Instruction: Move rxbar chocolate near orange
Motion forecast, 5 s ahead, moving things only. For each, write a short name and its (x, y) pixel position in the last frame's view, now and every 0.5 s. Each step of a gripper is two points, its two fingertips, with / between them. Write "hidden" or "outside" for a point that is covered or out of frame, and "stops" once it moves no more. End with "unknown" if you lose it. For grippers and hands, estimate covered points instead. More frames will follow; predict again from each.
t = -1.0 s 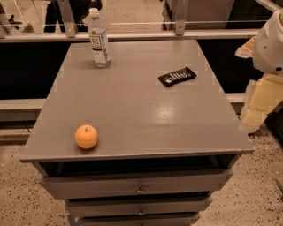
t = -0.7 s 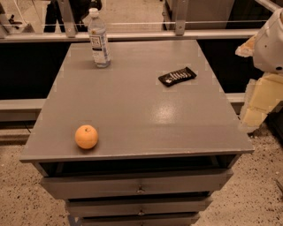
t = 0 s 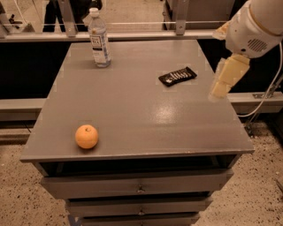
black chocolate rxbar: (177, 77) (177, 77) (177, 77) (177, 77) (177, 77) (176, 77) (172, 77) (175, 77) (177, 77) (180, 87) (178, 105)
robot gripper with yellow fingers: (213, 98)/(214, 35) (193, 86)/(197, 32) (182, 82)/(189, 39) (180, 85)/(187, 47) (178, 87)/(184, 57) (177, 86)/(181, 66) (176, 80)/(179, 71) (181, 79)/(182, 69) (185, 78)/(186, 68) (189, 87)/(189, 75) (188, 100)/(187, 88)

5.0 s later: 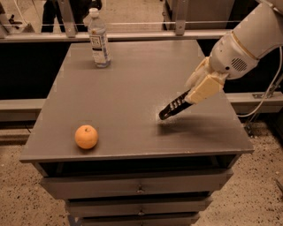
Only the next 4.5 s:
black chocolate rxbar: (178, 105) (170, 109) (154, 118) (140, 124) (133, 128) (129, 131) (126, 133) (127, 134) stops
robot gripper with yellow fingers: (188, 100)/(187, 88) (180, 105)/(180, 92) (164, 113)/(165, 100) (152, 116)/(150, 109) (146, 119)/(144, 114) (143, 121)/(142, 116) (141, 124)/(139, 119) (142, 135)/(146, 107) (144, 147)/(152, 95) (156, 137)/(162, 85)

